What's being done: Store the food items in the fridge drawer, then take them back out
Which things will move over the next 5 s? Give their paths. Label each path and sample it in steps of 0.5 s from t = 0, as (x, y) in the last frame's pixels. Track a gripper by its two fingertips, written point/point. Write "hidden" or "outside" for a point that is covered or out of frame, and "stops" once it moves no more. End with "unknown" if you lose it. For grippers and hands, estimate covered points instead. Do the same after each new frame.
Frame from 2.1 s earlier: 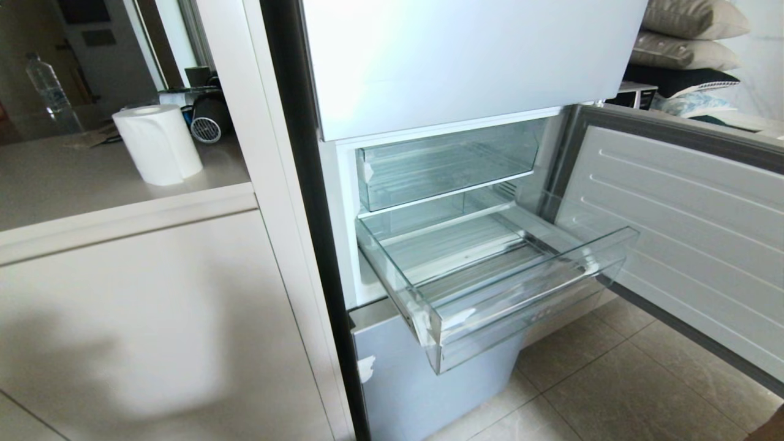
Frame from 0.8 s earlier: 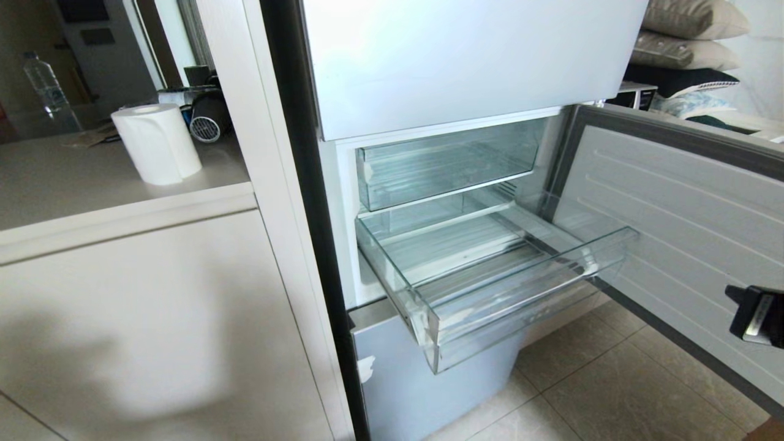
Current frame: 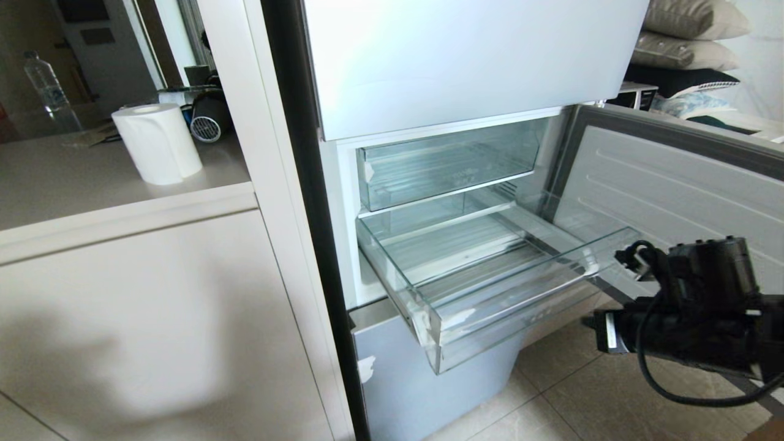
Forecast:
clear plastic fridge drawer: (488, 277) (469, 259) (453, 240) (444, 229) stops
robot's right gripper: (586, 317)/(587, 317) (515, 291)/(516, 291) (471, 253)/(472, 253) (462, 237)/(463, 237) (472, 245)/(473, 245) (532, 244)/(533, 245) outside outside stops

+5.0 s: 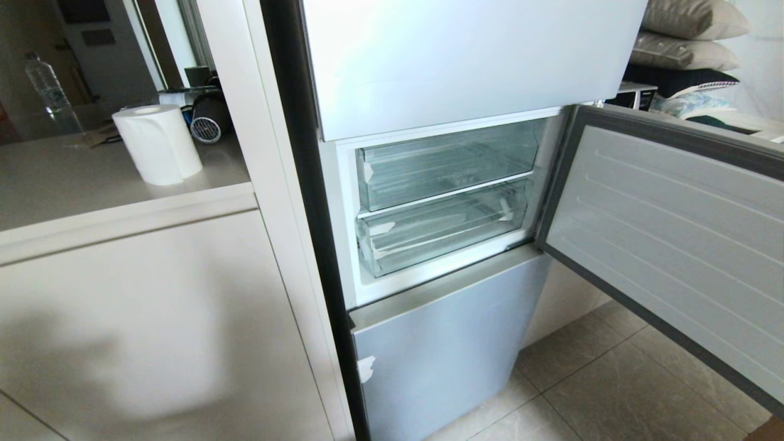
silver fridge door: (681, 238) (681, 238) (681, 238) (681, 238) (681, 238) (681, 238) (681, 241) (681, 254) (678, 269) (672, 278) (660, 281)
robot's right gripper: outside outside outside outside outside outside outside outside outside outside (771, 294)/(771, 295)

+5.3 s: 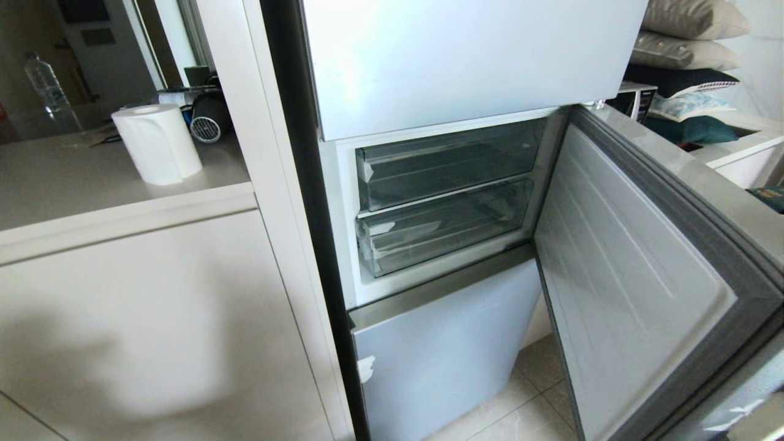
silver fridge door: (654, 283) (608, 280) (535, 247) (461, 213) stops
robot's right gripper: (723, 286)/(723, 288) (663, 256)/(663, 257) (536, 218)/(537, 219) (449, 190)/(450, 191) (514, 203)/(515, 204) (760, 322)/(761, 322) outside outside outside outside outside

